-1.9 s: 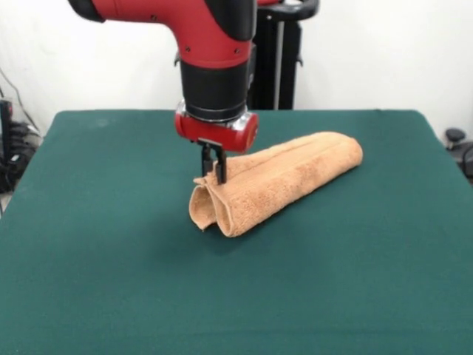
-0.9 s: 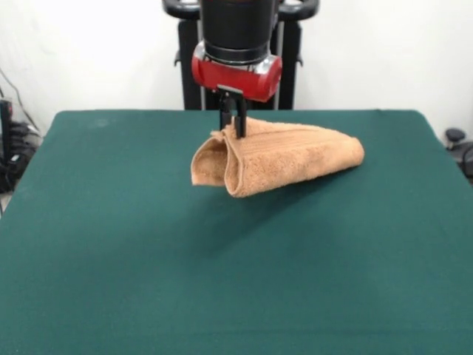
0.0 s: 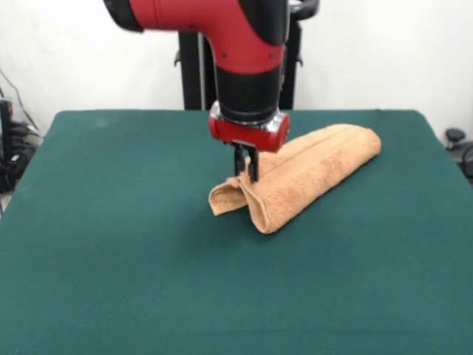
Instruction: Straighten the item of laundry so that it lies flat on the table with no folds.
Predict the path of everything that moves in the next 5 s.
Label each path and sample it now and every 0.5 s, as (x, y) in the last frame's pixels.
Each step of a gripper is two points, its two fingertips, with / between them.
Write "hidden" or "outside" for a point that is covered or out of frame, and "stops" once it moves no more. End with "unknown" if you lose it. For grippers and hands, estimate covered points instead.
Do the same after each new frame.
orange towel: (299, 174) (299, 173) (289, 170) (305, 188) (309, 197) (310, 198) stops
gripper: (249, 181)/(249, 181) (250, 180)/(250, 180) (243, 162)/(243, 162) (263, 208)/(262, 208) (281, 237)/(280, 237) (284, 240)/(283, 240) (296, 249)/(275, 241) stops

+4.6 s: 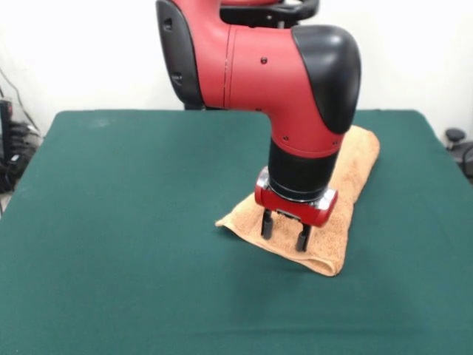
gripper: (299, 252)/(274, 241) (298, 250)/(273, 240) (299, 247)/(274, 236) (304, 235)/(278, 224) (289, 233)/(263, 223) (234, 237)/(211, 225) (230, 235)/(208, 223) (244, 228)/(221, 217) (248, 224)/(225, 213) (251, 230)/(228, 219) (254, 235)/(232, 225)

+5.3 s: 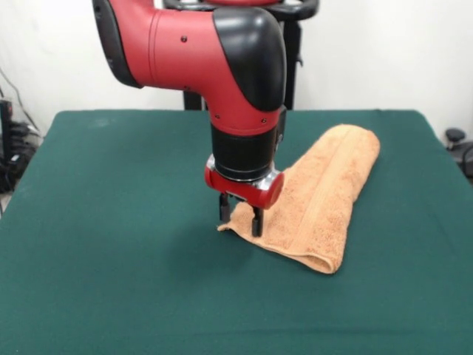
orange towel: (311, 200) (311, 199) (310, 198) (310, 196) (308, 187) (297, 173) (296, 157) (297, 136) (288, 162) (273, 179) (253, 193)
gripper: (254, 236)/(232, 226) (250, 235)/(230, 227) (239, 230)/(239, 230) (240, 227)/(240, 227) (242, 190)/(242, 190) (238, 144)/(238, 144) (249, 114)/(249, 114) (261, 59)/(261, 59) (264, 35)/(264, 35) (250, 45)/(250, 45) (153, 126)/(153, 126)

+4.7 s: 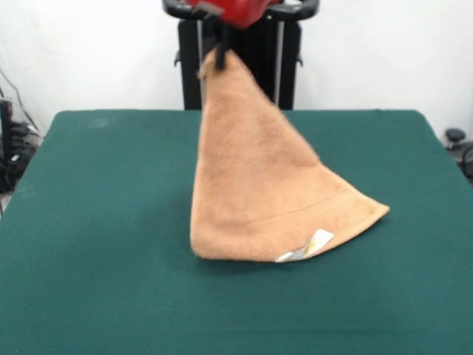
orange towel: (267, 184) (244, 200) (255, 205) (259, 205) (260, 205) (259, 205) (251, 203) (245, 201) stops
gripper: (217, 68)/(217, 68) (141, 150)/(141, 150) (157, 172)/(157, 172) (166, 180)/(166, 180) (174, 183)/(174, 183) (161, 184)/(161, 184) (139, 176)/(139, 176) (128, 162)/(128, 162) (129, 160)/(129, 160) (138, 162)/(138, 162) (142, 162)/(142, 162)

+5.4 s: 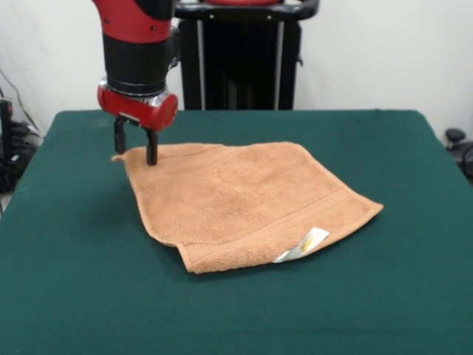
orange towel: (245, 202) (244, 203) (244, 203) (244, 203) (244, 203) (247, 203) (253, 202) (257, 201) stops
gripper: (144, 163)/(131, 158) (141, 164)/(119, 155) (144, 167)/(122, 158) (169, 176)/(146, 168) (206, 188)/(182, 182) (247, 197)/(223, 192) (249, 197)/(225, 191) (277, 175)/(254, 170) (280, 136)/(260, 130) stops

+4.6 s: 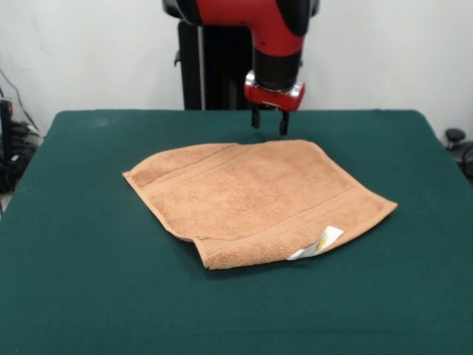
gripper: (281, 134)/(261, 129) (280, 133)/(261, 126) (280, 118)/(259, 111) (275, 135)/(254, 127) (274, 171)/(253, 163) (274, 177)/(253, 169) (274, 176)/(253, 168) (275, 171)/(254, 164) (280, 140)/(261, 134) (288, 118)/(269, 112) (286, 112)/(267, 106)

